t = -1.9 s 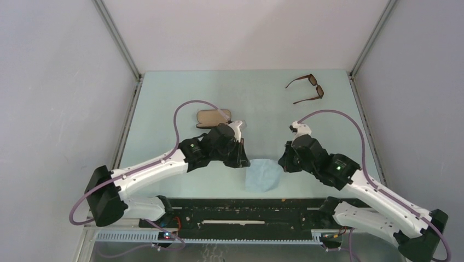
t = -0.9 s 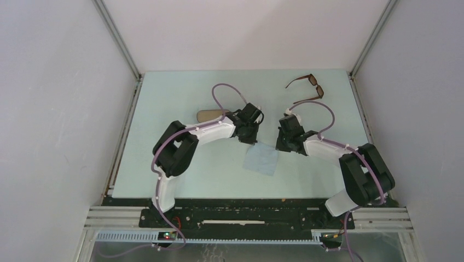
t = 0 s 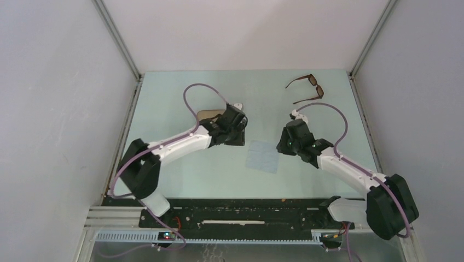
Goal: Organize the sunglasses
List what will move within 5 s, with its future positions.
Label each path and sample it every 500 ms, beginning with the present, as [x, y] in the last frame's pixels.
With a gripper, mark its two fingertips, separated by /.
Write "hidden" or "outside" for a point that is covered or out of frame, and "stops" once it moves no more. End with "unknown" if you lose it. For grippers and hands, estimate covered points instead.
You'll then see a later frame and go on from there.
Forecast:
robot's left gripper: [237, 141]/[244, 142] [241, 160]/[248, 160] [245, 166]/[251, 166] [248, 166]/[249, 165] [249, 166]/[249, 166] [250, 167]/[250, 167] [251, 168]/[251, 168] [254, 169]/[254, 169] [254, 169]/[254, 169] [254, 160]/[254, 160] [251, 156]/[251, 156]
robot's right gripper: [278, 147]/[282, 148] [277, 166]/[282, 168] [276, 168]/[282, 170] [275, 170]/[280, 172] [273, 169]/[276, 170] [275, 170]/[275, 170] [274, 169]/[278, 171] [275, 171]/[278, 173] [278, 172]/[278, 172] [279, 166]/[279, 166] [278, 158]/[278, 158]

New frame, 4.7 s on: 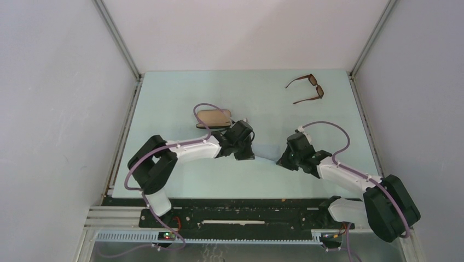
robot's left gripper: [254, 157]/[254, 157] [251, 155]/[251, 155] [251, 153]/[251, 153] [252, 152]/[252, 152] [249, 151]/[253, 151] [245, 146]/[252, 145] [256, 148]/[261, 147] [252, 152]/[258, 152] stops
robot's right gripper: [278, 163]/[278, 163] [277, 156]/[277, 156] [277, 154]/[277, 154] [278, 154]/[278, 154] [276, 150]/[278, 151] [275, 146]/[278, 148] [273, 151]/[277, 153] [274, 153]/[278, 155] [275, 152]/[279, 155] [274, 151]/[278, 153] [272, 147]/[275, 149]

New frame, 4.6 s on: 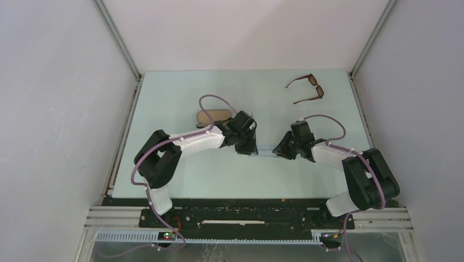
robot's left gripper: [252, 154]/[257, 153] [252, 154]/[258, 154] [252, 154]/[258, 154] [254, 153]/[260, 153] [257, 158]/[262, 158] [254, 154]/[260, 154] [229, 130]/[238, 129] [242, 144]/[252, 144] [248, 151]/[256, 150] [251, 153]/[256, 152] [254, 154]/[254, 154]
robot's right gripper: [274, 151]/[277, 153] [271, 144]/[274, 147] [272, 140]/[276, 142] [274, 144]/[277, 146] [273, 146]/[276, 148] [277, 148]/[280, 150] [282, 144]/[286, 145] [281, 151]/[285, 153] [277, 150]/[281, 151] [277, 150]/[280, 151] [274, 150]/[277, 151]

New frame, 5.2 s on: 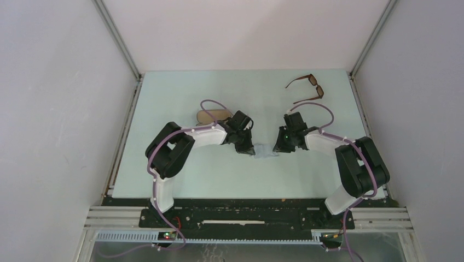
light blue cleaning cloth: [265, 151] [262, 152] [254, 153] [254, 154] [254, 154] [254, 154] [253, 154] [253, 154] [252, 154] [250, 155] [241, 144]
robot's left gripper: [254, 154]/[254, 154] [253, 154]/[253, 154] [245, 152]/[245, 152] [244, 154]/[244, 154] [244, 154]/[244, 154] [244, 154]/[244, 154] [245, 154]/[245, 154] [244, 155]/[244, 155] [244, 155]/[244, 155] [243, 156]/[243, 156] [233, 143]/[233, 143]
robot's right gripper: [274, 150]/[276, 150] [272, 152]/[272, 152] [265, 153]/[265, 153] [263, 154]/[268, 155] [260, 153]/[266, 155] [261, 151]/[269, 153] [262, 153]/[269, 155] [260, 156]/[265, 157] [259, 155]/[262, 156] [261, 155]/[261, 155] [252, 144]/[252, 144]

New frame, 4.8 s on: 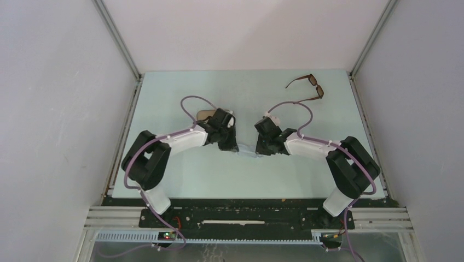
light blue cleaning cloth: [248, 151] [226, 130] [213, 119] [213, 122] [213, 125] stops
robot's left gripper: [238, 150]/[238, 150] [216, 135]/[216, 135] [205, 120]/[205, 120] [204, 121]/[204, 121] [204, 124]/[204, 124] [202, 131]/[202, 131] stops
robot's right gripper: [258, 152]/[258, 152] [236, 128]/[236, 128] [221, 116]/[221, 116] [221, 116]/[221, 116] [223, 125]/[223, 125] [222, 127]/[222, 127] [225, 126]/[225, 126] [226, 125]/[226, 125] [226, 126]/[226, 126] [227, 125]/[227, 125] [232, 124]/[234, 124]

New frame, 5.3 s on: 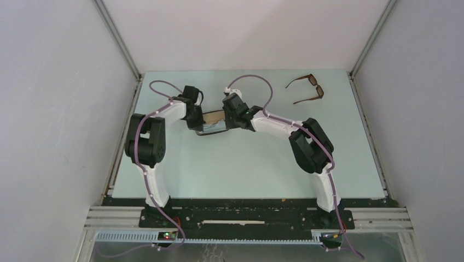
light blue cleaning cloth: [215, 127] [214, 121] [214, 113] [213, 106] [214, 108] stops
glasses case with tan lining: [213, 122] [214, 119] [215, 115] [216, 112] [217, 109] stops
robot's left gripper: [202, 130]/[202, 130] [202, 127]/[204, 127] [203, 130]/[205, 129] [202, 129]/[205, 128] [201, 126]/[204, 125] [198, 124]/[205, 120] [205, 113]/[212, 105] [209, 114]/[213, 107] [210, 111]/[212, 108] [211, 111]/[212, 108] [211, 123]/[212, 122]
robot's right gripper: [227, 124]/[230, 124] [221, 121]/[222, 121] [224, 129]/[225, 129] [225, 132]/[225, 132] [229, 135]/[230, 135] [238, 136]/[239, 136] [248, 136]/[250, 136] [256, 138]/[258, 138] [257, 139]/[259, 139] stops

